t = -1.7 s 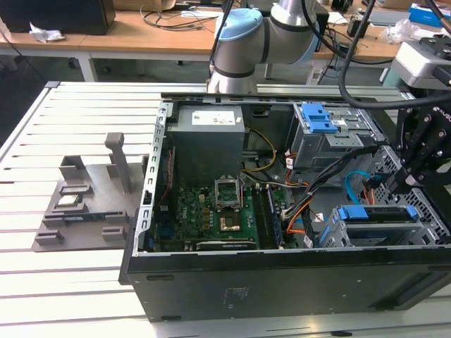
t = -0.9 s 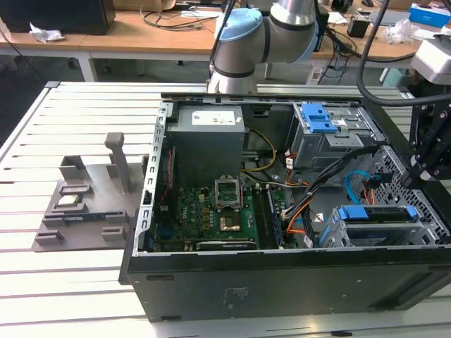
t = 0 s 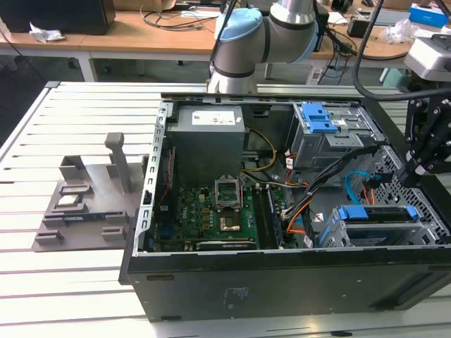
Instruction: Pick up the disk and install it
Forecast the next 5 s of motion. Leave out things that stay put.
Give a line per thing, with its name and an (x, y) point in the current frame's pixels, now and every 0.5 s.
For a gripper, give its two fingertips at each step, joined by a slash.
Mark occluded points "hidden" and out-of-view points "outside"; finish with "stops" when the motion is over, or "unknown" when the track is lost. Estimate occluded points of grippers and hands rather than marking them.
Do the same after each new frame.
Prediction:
black two-finger gripper: (401, 181)/(405, 187) (388, 178)/(392, 184) (381, 177)/(385, 182) (379, 175)/(386, 183) (378, 173)/(387, 184) (377, 171)/(387, 185) (375, 173)/(385, 185) (374, 173)/(384, 186) (375, 177)/(385, 189) (378, 184)/(386, 194) (381, 191)/(388, 200)

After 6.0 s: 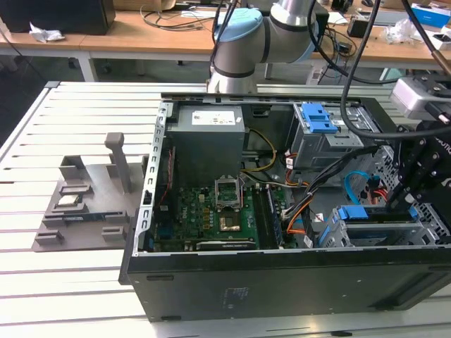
black two-finger gripper: (387, 205)/(391, 211) (387, 205)/(391, 211) (387, 205)/(392, 211) (388, 205)/(392, 211) (387, 205)/(392, 211) (387, 206)/(391, 211) (386, 206)/(391, 212) (387, 203)/(393, 211) (389, 199)/(396, 209) (394, 191)/(401, 200) (398, 185)/(404, 193)

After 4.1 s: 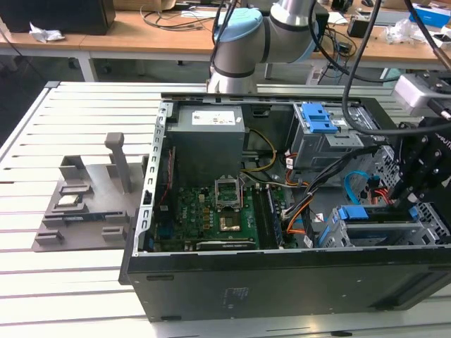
black two-finger gripper: (389, 198)/(397, 208) (395, 189)/(402, 197) (398, 185)/(404, 192) (398, 184)/(405, 192) (398, 184)/(405, 192) (398, 182)/(407, 194) (396, 178)/(409, 195) (381, 170)/(394, 187) (368, 171)/(380, 189) (362, 174)/(371, 188) (363, 178)/(369, 187)

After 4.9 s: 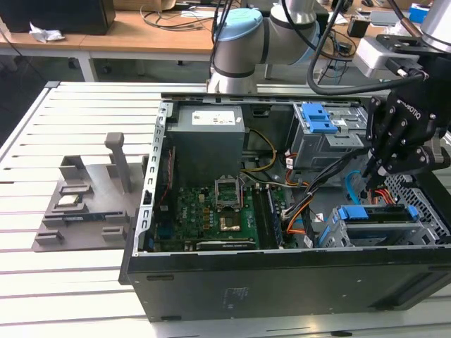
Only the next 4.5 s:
blue SATA data cable: (359, 184) (360, 185) (362, 187) (364, 191) stops
black two-finger gripper: (363, 177)/(369, 187) (364, 180)/(369, 189) (367, 187)/(372, 196) (371, 196)/(376, 205) (372, 198)/(377, 207) (372, 200)/(377, 208) (372, 201)/(377, 210) (373, 202)/(378, 210) (376, 198)/(381, 206) (378, 193)/(384, 201)

